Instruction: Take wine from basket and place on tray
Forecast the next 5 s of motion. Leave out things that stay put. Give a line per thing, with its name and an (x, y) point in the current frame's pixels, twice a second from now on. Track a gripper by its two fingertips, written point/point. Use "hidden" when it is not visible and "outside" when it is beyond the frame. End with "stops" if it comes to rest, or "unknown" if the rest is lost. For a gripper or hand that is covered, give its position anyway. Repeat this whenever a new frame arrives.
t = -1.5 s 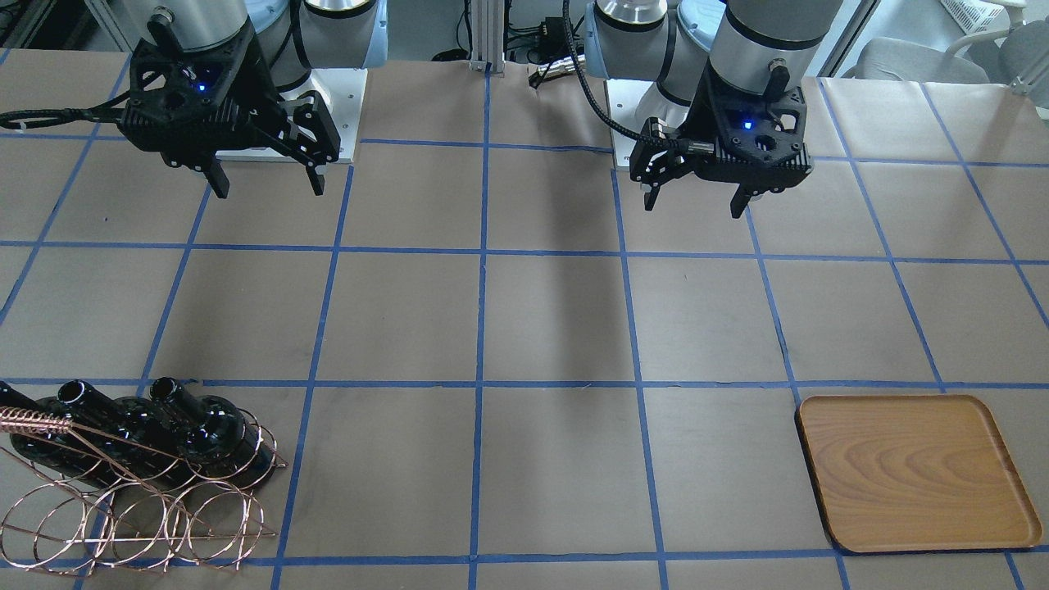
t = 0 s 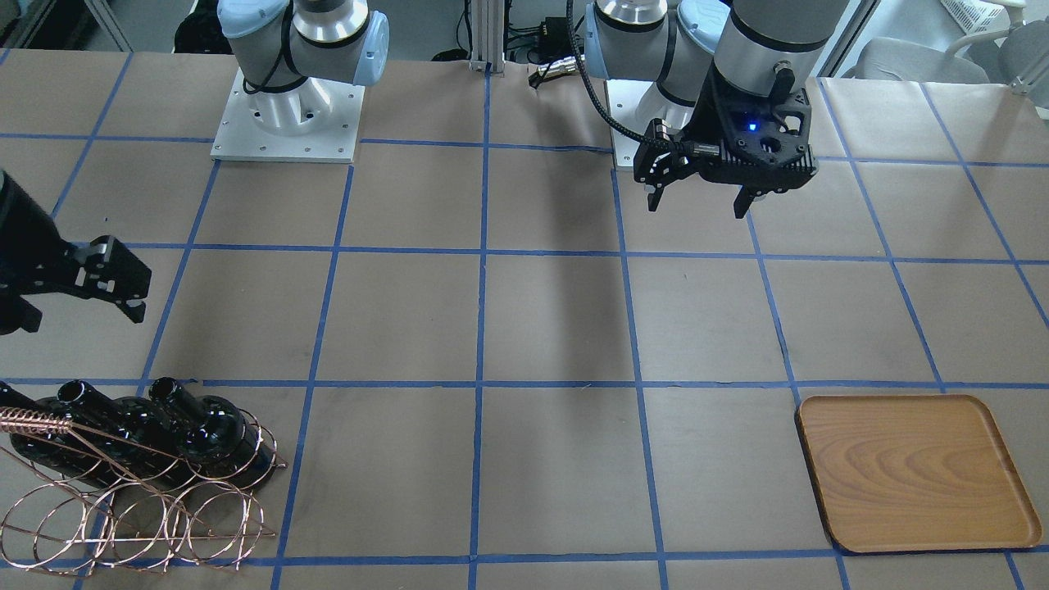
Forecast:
dark wine bottle: (128, 431) (128, 431) (128, 431) (124, 427) (104, 409) (99, 372) (176, 320) (309, 313) (424, 315) (504, 324) (555, 326)
robot's left gripper: (733, 213)/(654, 207) (734, 213)/(655, 207) (732, 214)/(655, 208) (733, 214)/(655, 208) (732, 214)/(655, 208) (733, 214)/(655, 208) (751, 219)/(673, 212) (791, 226)/(714, 222) (860, 236)/(788, 236) (889, 237)/(820, 240) (890, 236)/(821, 239)
robot's right gripper: (140, 308)/(42, 315) (125, 365)/(34, 375) (129, 386)/(49, 395) (117, 395)/(73, 400) (81, 385)/(47, 387) (44, 312)/(5, 311) (130, 242)/(97, 240) (303, 247)/(274, 243) (430, 256)/(404, 251) (540, 282)/(514, 278) (604, 279)/(579, 276)

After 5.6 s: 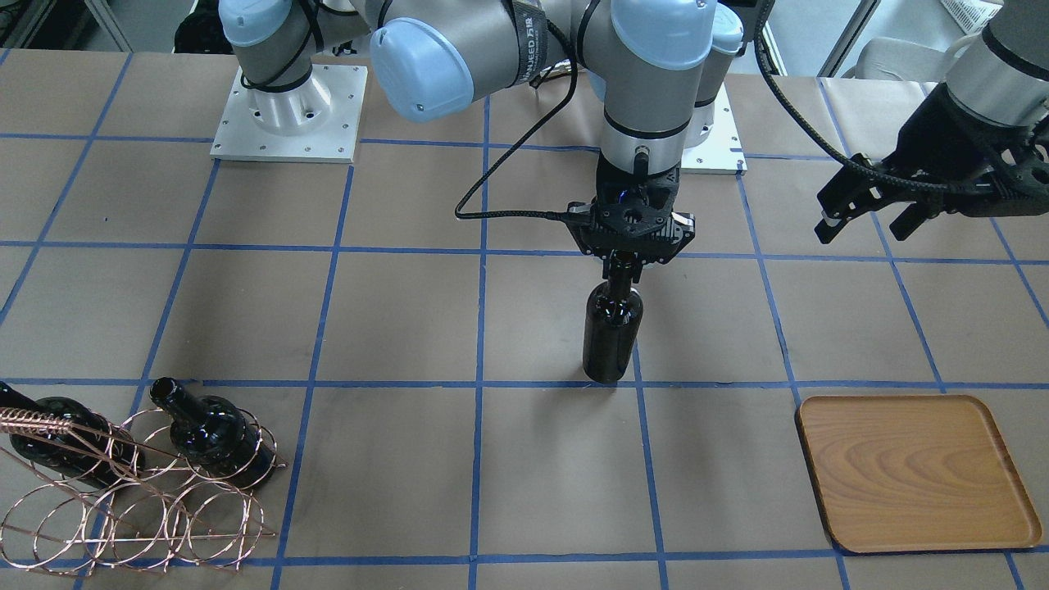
dark wine bottle: (613, 328) (620, 330) (626, 333) (629, 334) stops
robot's left gripper: (890, 236)/(821, 239) (889, 236)/(820, 239) (888, 236)/(820, 239) (881, 239)/(812, 241) (853, 249)/(780, 247) (791, 259)/(714, 250) (709, 272)/(635, 258) (689, 289)/(620, 277) (681, 296)/(629, 287) (672, 298)/(630, 292) (661, 300)/(637, 296)
robot's right gripper: (633, 278)/(607, 275) (640, 280)/(614, 276) (659, 274)/(611, 266) (672, 250)/(602, 240) (608, 230)/(531, 221) (452, 197)/(370, 192) (318, 173)/(226, 169) (277, 175)/(182, 170) (279, 166)/(182, 162) (285, 170)/(190, 166) (287, 171)/(193, 168)

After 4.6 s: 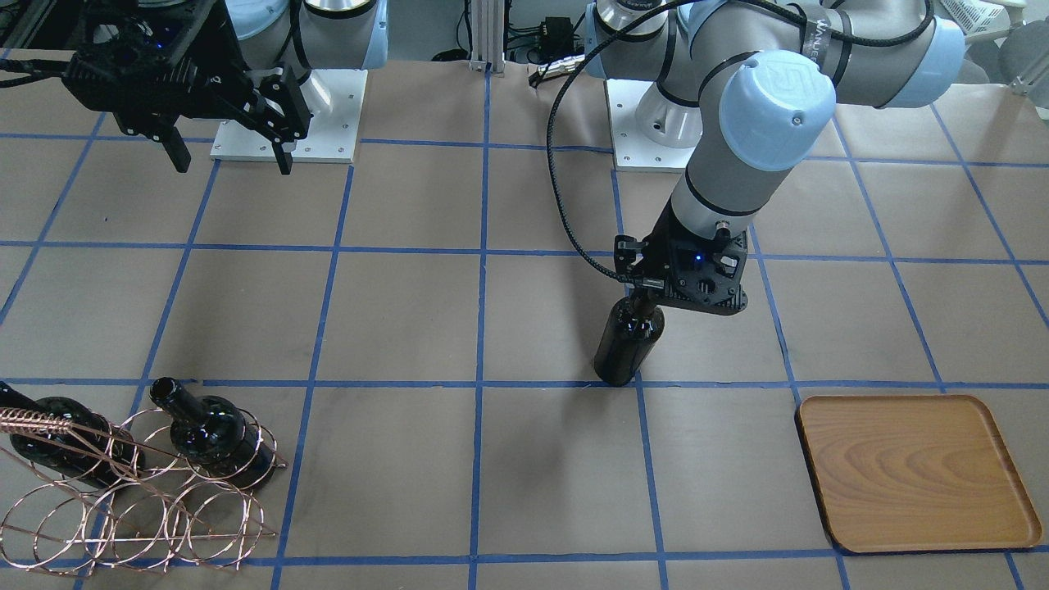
dark wine bottle: (629, 334) (636, 338) (682, 351) (805, 383) (929, 414) (958, 435) (963, 448) stops
robot's left gripper: (671, 299)/(631, 293) (662, 300)/(638, 296) (713, 307)/(686, 302) (880, 331)/(850, 325) (1011, 369)/(981, 363) (1040, 401)/(1012, 395) (1032, 413)/(1004, 407) outside/(993, 395) (1043, 333)/(959, 322) (915, 256)/(824, 254) (811, 220)/(722, 212)

